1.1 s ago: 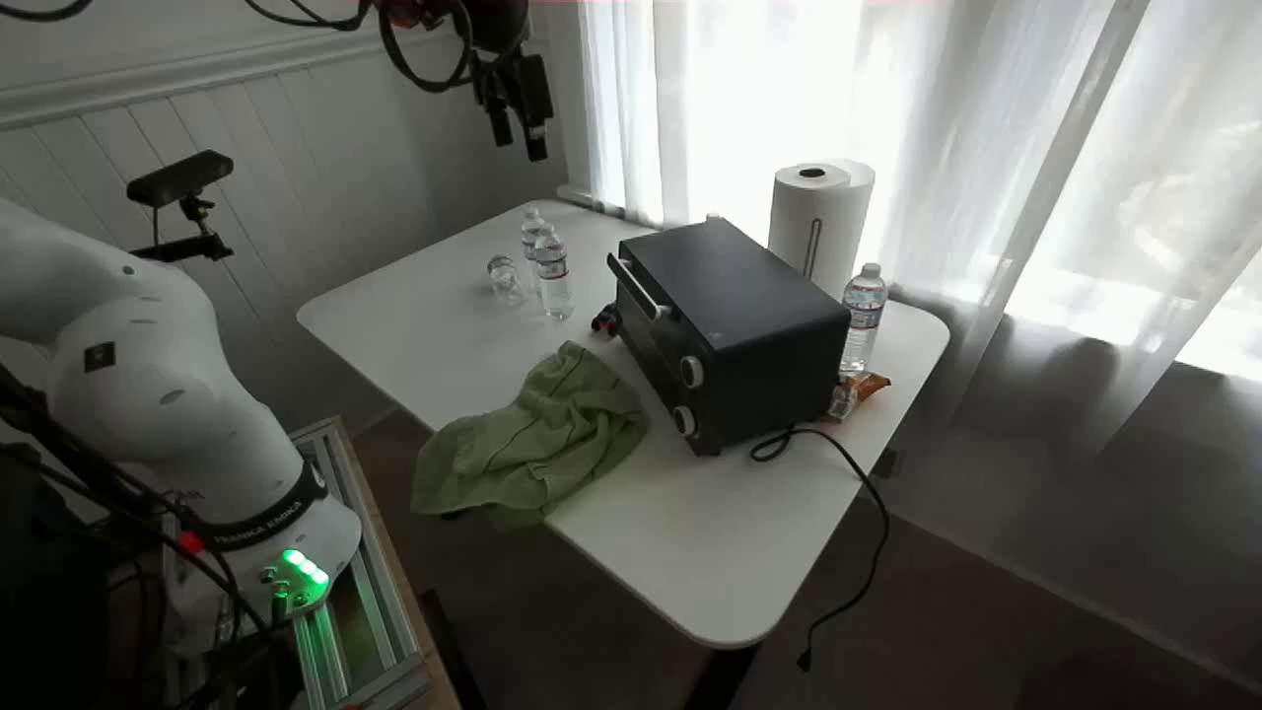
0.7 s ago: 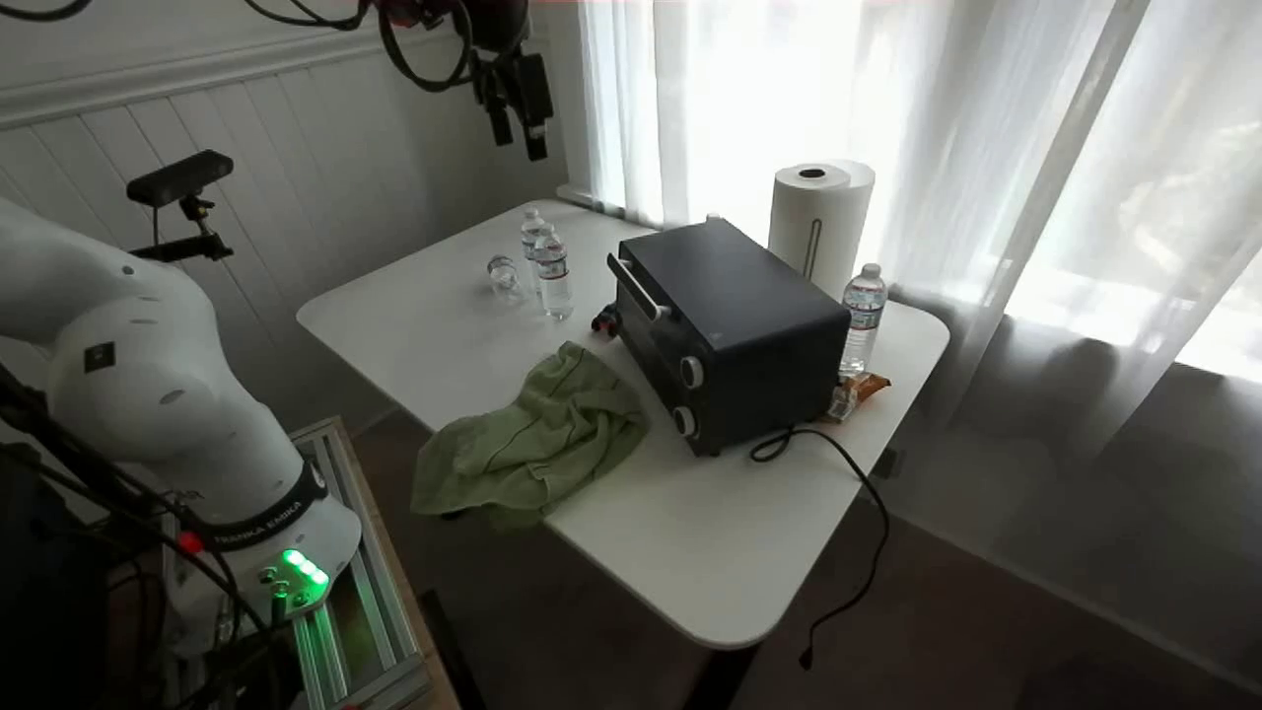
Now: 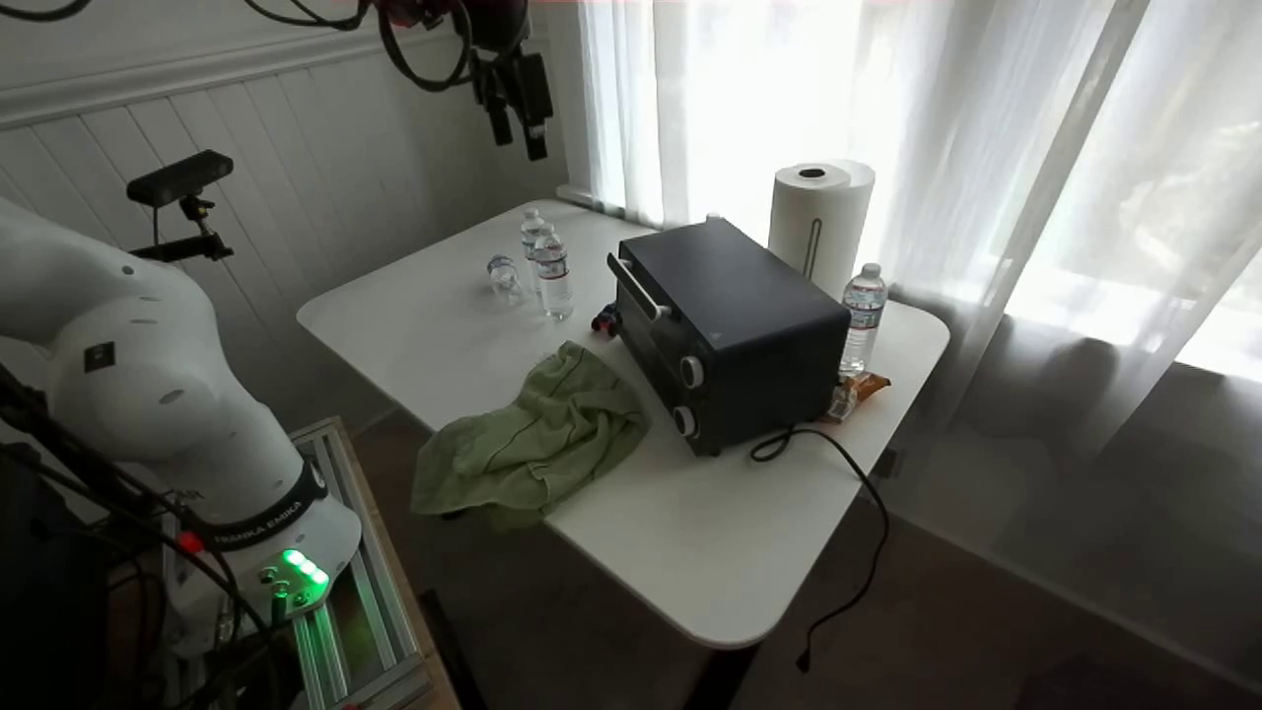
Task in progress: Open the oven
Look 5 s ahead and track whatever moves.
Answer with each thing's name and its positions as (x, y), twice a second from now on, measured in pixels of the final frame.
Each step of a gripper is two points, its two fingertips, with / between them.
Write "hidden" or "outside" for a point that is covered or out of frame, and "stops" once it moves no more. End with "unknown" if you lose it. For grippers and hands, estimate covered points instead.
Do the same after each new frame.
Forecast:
toaster oven door: (643, 329) (643, 329) (643, 329) (643, 329) (643, 329) (643, 329) (643, 329) (643, 329) (639, 329) (630, 335) (615, 347)
gripper: (540, 158)/(509, 145) (552, 174)/(521, 159) (578, 207)/(549, 188) (597, 240)/(580, 226) (609, 257)/(607, 254) (625, 264)/(625, 264) (632, 273)/(632, 273) (635, 279)/(635, 278) (631, 282)/(631, 282) (608, 294)/(608, 294) (579, 314)/(579, 314)

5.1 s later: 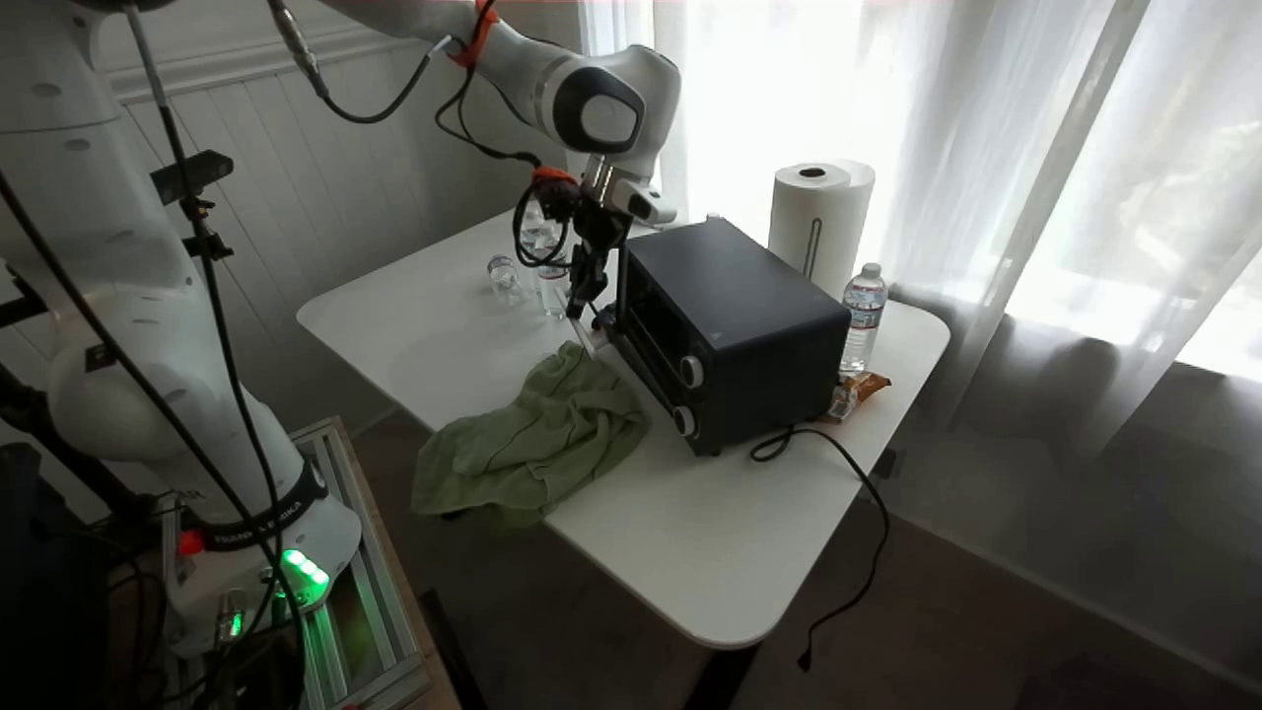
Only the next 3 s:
toaster oven door: (613, 349) (600, 369) stops
gripper: (574, 318)/(574, 317) (542, 338)/(542, 337) (538, 337)/(538, 337) (583, 300)/(582, 295) (643, 254)/(632, 236) (659, 240)/(640, 214) (659, 241)/(640, 215)

